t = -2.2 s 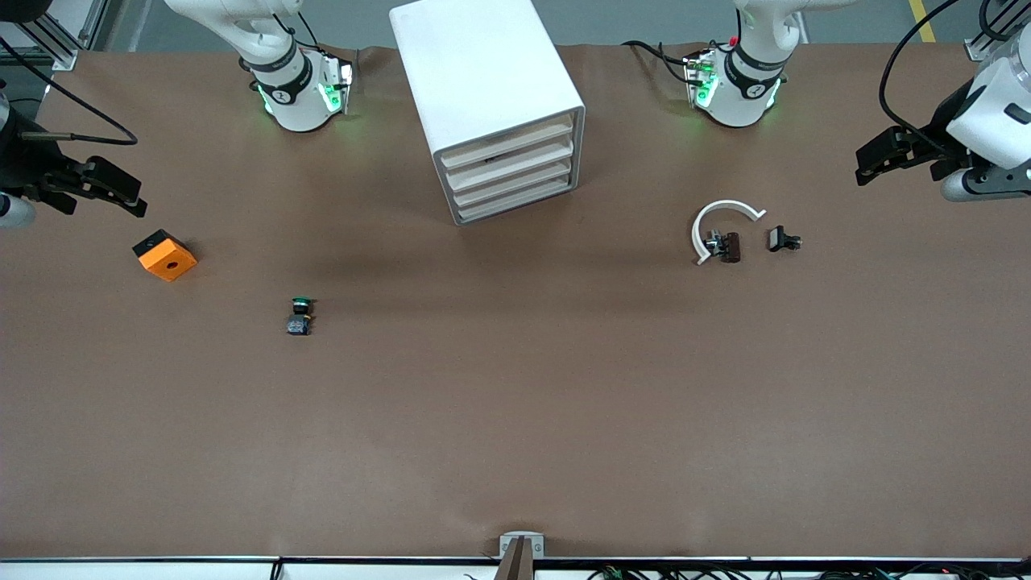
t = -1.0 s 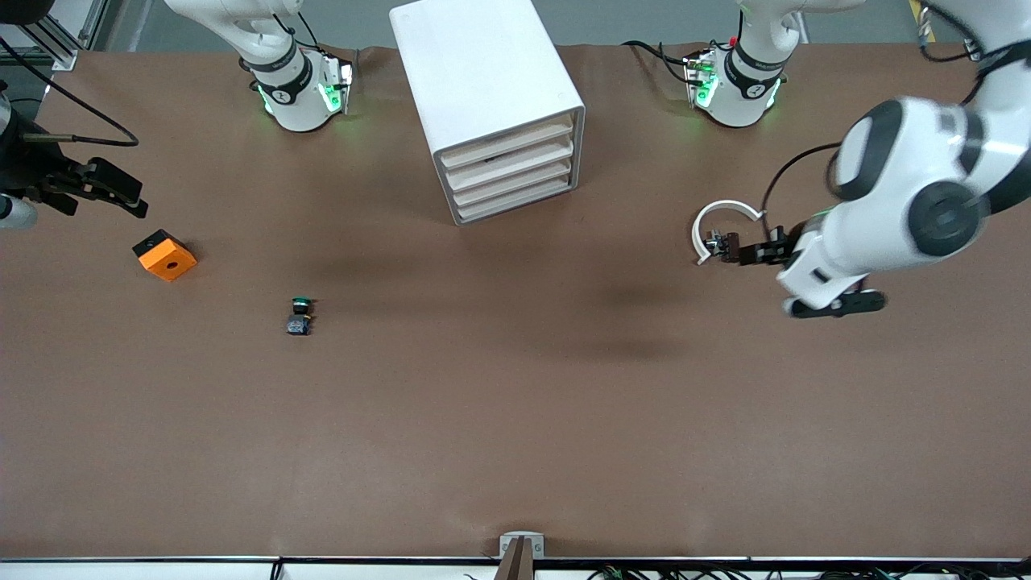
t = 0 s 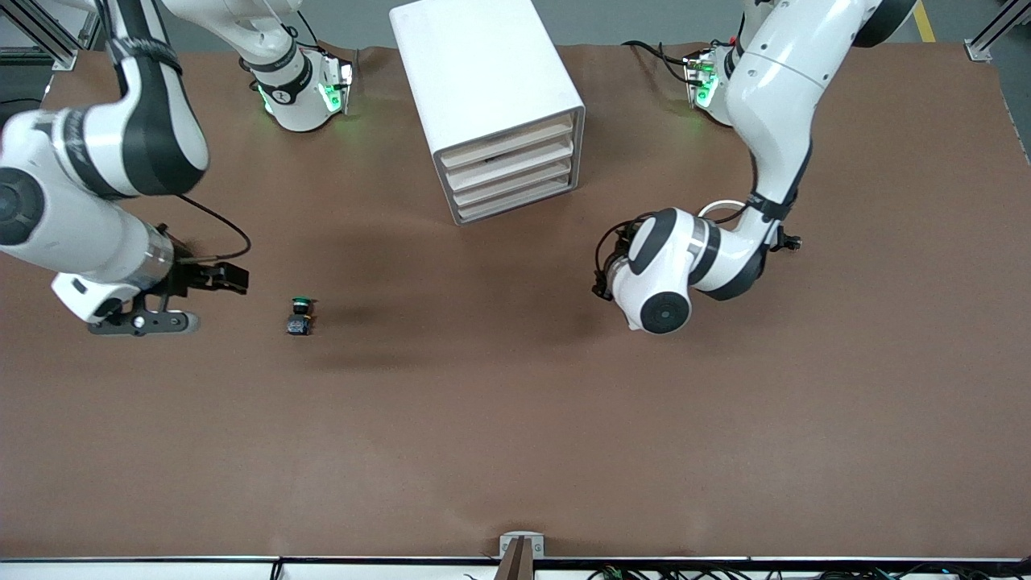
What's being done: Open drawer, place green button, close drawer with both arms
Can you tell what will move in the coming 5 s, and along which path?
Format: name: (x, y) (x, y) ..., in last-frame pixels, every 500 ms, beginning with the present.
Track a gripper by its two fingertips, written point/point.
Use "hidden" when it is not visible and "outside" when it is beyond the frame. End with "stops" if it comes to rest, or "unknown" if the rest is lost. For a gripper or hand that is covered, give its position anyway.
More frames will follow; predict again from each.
green push button: (300, 316) (300, 316) (300, 316) (300, 316) (300, 316) (293, 302) (285, 288) (279, 275) hidden hidden hidden
white cabinet drawer: (512, 185) (512, 185) (512, 185) (512, 185) (512, 185) (516, 194) (520, 203) (524, 211) stops
robot's left gripper: (600, 272)/(619, 234) (572, 250)/(582, 212) (536, 232)/(541, 195) (522, 211)/(520, 179) (516, 194)/(512, 173) (511, 179)/(510, 176) (519, 201)/(519, 198) (533, 238)/(532, 233) (543, 275)/(536, 247) (586, 331)/(575, 292) (627, 356)/(617, 311)
robot's right gripper: (185, 289)/(240, 287) (237, 308)/(284, 308) (261, 313)/(303, 313) (271, 325)/(312, 325) (277, 324)/(314, 324) (285, 331)/(303, 330) (268, 323)/(287, 323) (269, 285)/(291, 289) (357, 242)/(378, 252) (450, 225)/(463, 241) (494, 224)/(502, 242)

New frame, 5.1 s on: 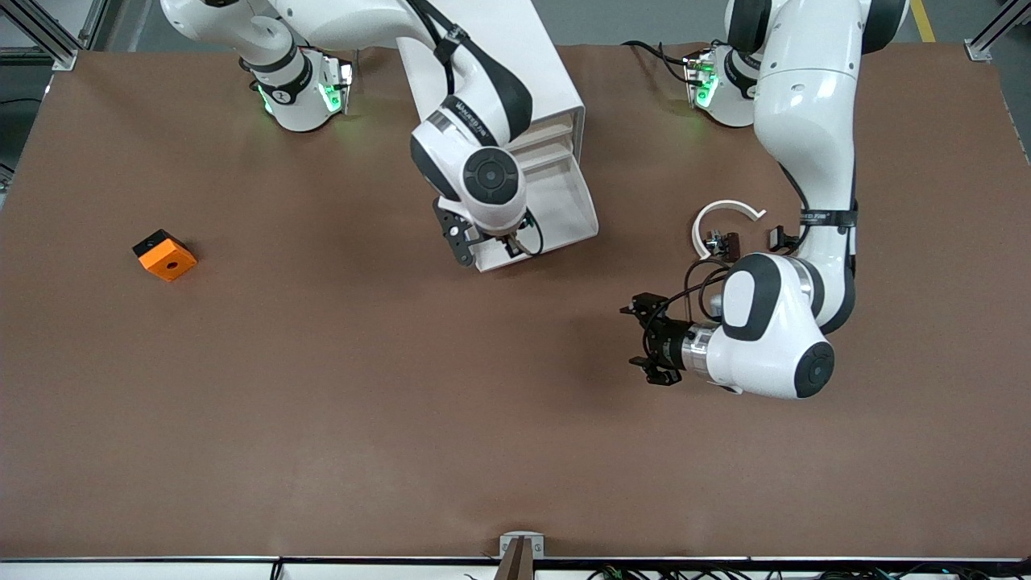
green push button: hidden hidden hidden (520, 219) (519, 216) (511, 198) hidden hidden hidden hidden hidden
white cabinet drawer: (525, 216) (525, 216) (525, 216) (525, 216) (524, 214) (519, 202) (514, 191) stops
robot's left gripper: (632, 358)/(623, 312) (636, 352)/(644, 305) (598, 334)/(622, 294) (569, 309)/(603, 283) (536, 271)/(574, 256) (512, 242)/(551, 231) (496, 213)/(534, 204) (491, 210)/(529, 200) (540, 285)/(578, 270) (635, 325)/(676, 304) (747, 286)/(797, 261)
robot's right gripper: (497, 221)/(506, 238) (508, 211)/(517, 227) (500, 200)/(516, 232) (421, 164)/(452, 209) (249, 181)/(302, 206) (157, 218)/(214, 230) (139, 219)/(197, 227) (117, 211)/(177, 217) (76, 211)/(139, 217) (66, 210)/(130, 215) (64, 210)/(129, 215)

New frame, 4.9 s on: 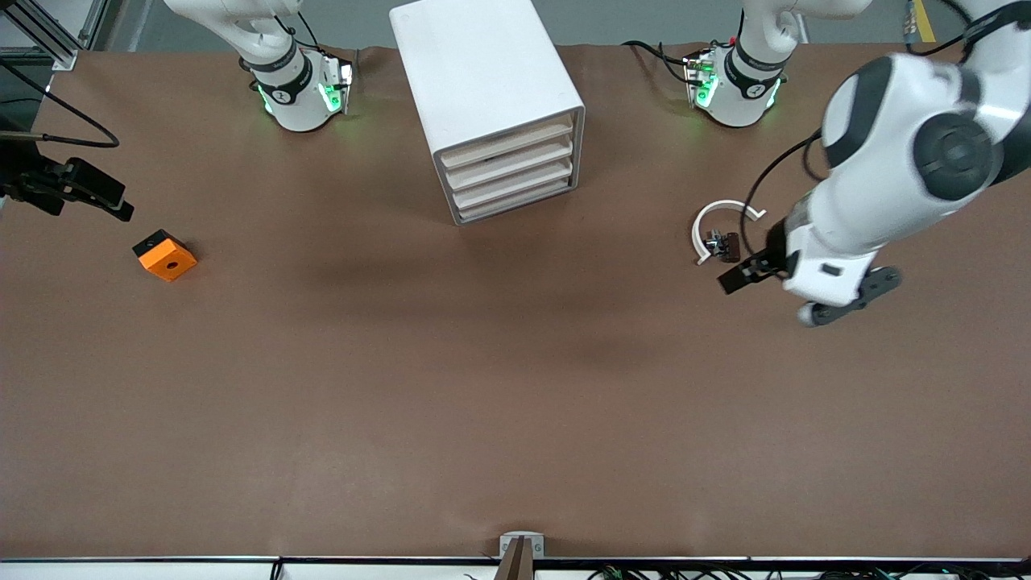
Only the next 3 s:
robot's left gripper: (727, 286)/(775, 261) (770, 290)/(827, 269) (868, 255)/(932, 239) (893, 201)/(958, 191) (861, 177)/(927, 173) (868, 182)/(935, 176) (870, 193)/(938, 187)

